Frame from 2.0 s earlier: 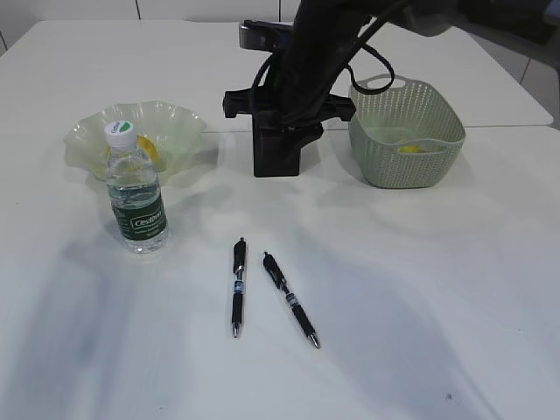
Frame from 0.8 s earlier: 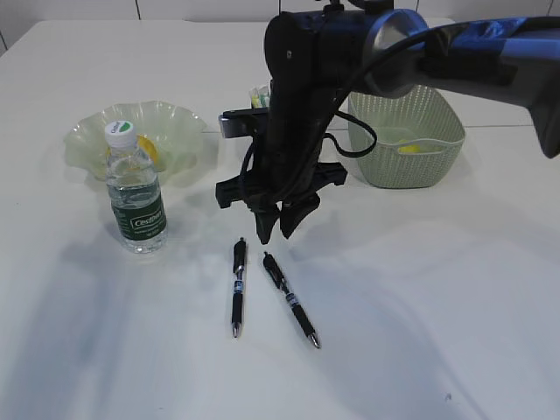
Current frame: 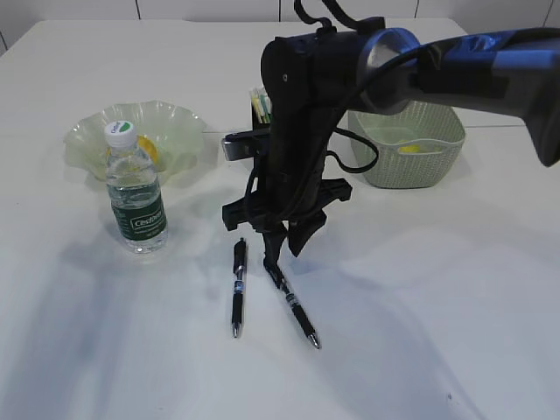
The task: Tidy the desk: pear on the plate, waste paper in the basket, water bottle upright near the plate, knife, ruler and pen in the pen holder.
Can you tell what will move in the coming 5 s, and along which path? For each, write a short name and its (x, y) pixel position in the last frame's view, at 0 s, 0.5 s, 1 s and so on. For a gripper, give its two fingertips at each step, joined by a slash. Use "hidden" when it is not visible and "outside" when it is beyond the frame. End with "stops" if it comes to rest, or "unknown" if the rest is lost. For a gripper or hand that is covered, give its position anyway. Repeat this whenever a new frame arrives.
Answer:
robot's right gripper: (272, 255)/(291, 250) (270, 256)/(289, 251) (268, 265)/(288, 259) (259, 260)/(287, 252) (264, 259)/(290, 251) (267, 278)/(294, 270) (272, 280)/(297, 271) (277, 277)/(303, 267) (280, 276)/(302, 268) (289, 272)/(311, 264) (283, 279)/(305, 274)

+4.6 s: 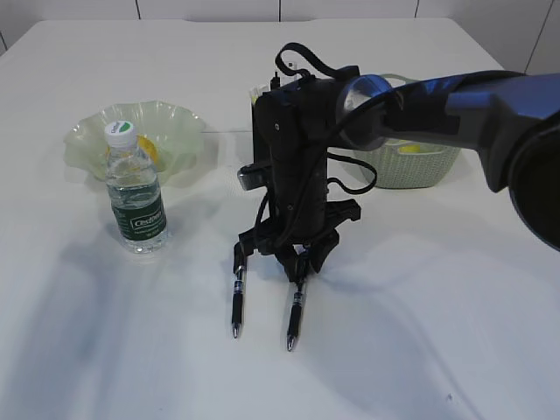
black ballpoint pen: (298, 301) (297, 302) (297, 302) (297, 302) (295, 292) (294, 278) (292, 263) (289, 252) (286, 209) (284, 185) (279, 150)
robot's right gripper: (292, 274)/(313, 267) (282, 280)/(304, 275) (282, 281)/(305, 277) (282, 281)/(305, 277) (290, 277)/(300, 276) (290, 262)/(300, 260) (281, 241)/(290, 239) (280, 238)/(290, 236) (272, 188)/(281, 186) (273, 162)/(282, 159) (264, 135)/(273, 133)

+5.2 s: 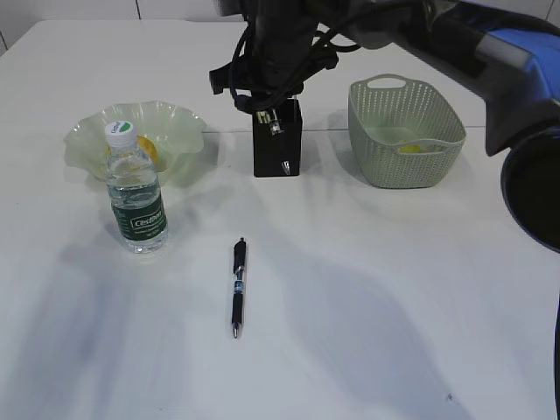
black ballpoint pen: (275, 125) (276, 87) (282, 61) (300, 48) (288, 50) (286, 59) (285, 68) (284, 67) (284, 75) (284, 81) (283, 83)
robot's right gripper: (267, 101)/(276, 99) (266, 54)/(275, 53) (281, 12)/(290, 11) (295, 21)/(303, 20) (285, 18)/(293, 18) (282, 42)/(290, 41) (281, 51)/(289, 50) (280, 48)/(288, 47) (280, 56)/(287, 55) (280, 64)/(287, 63) (280, 65)/(287, 64)

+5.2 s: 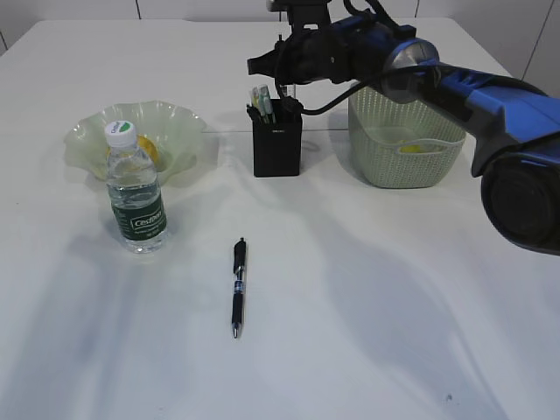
black ballpoint pen: (283, 83) (283, 86) (280, 99) (278, 112) (277, 119) stops
robot's right gripper: (279, 67)/(287, 66) (279, 69)/(286, 68) (276, 70)/(283, 69) (273, 74)/(286, 73) (273, 76)/(287, 74) (275, 58)/(290, 55) (279, 13)/(295, 9) outside outside outside outside

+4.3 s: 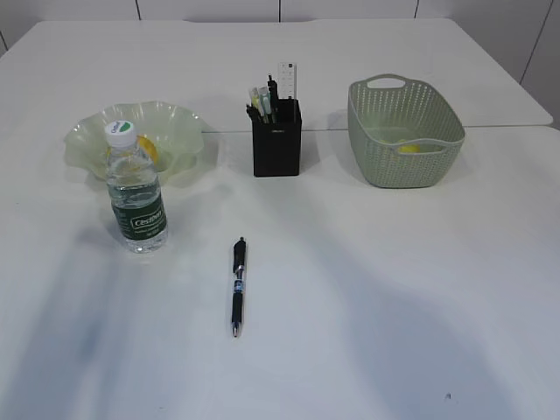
robot's right gripper: outside outside (359, 66)/(379, 59) (375, 150)/(394, 144) (381, 196)/(400, 191) (395, 232)/(415, 229) (382, 251)/(402, 249) (328, 249)/(347, 247) (286, 244)/(306, 244) (265, 237)/(285, 238) (261, 243)/(281, 245)

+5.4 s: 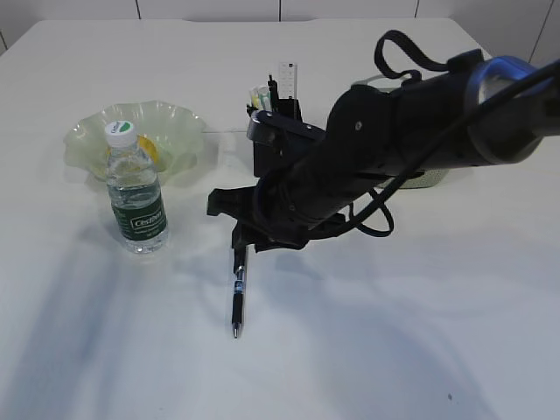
robot's right gripper: (237, 241)/(257, 244) (232, 247)/(252, 249) (226, 239)/(245, 241) (235, 239)/(255, 240) (235, 244)/(254, 245) (234, 251)/(253, 252) (231, 250)/(251, 251) (226, 258)/(248, 259) (230, 268)/(253, 268) (232, 271)/(255, 271) (240, 270)/(258, 269)

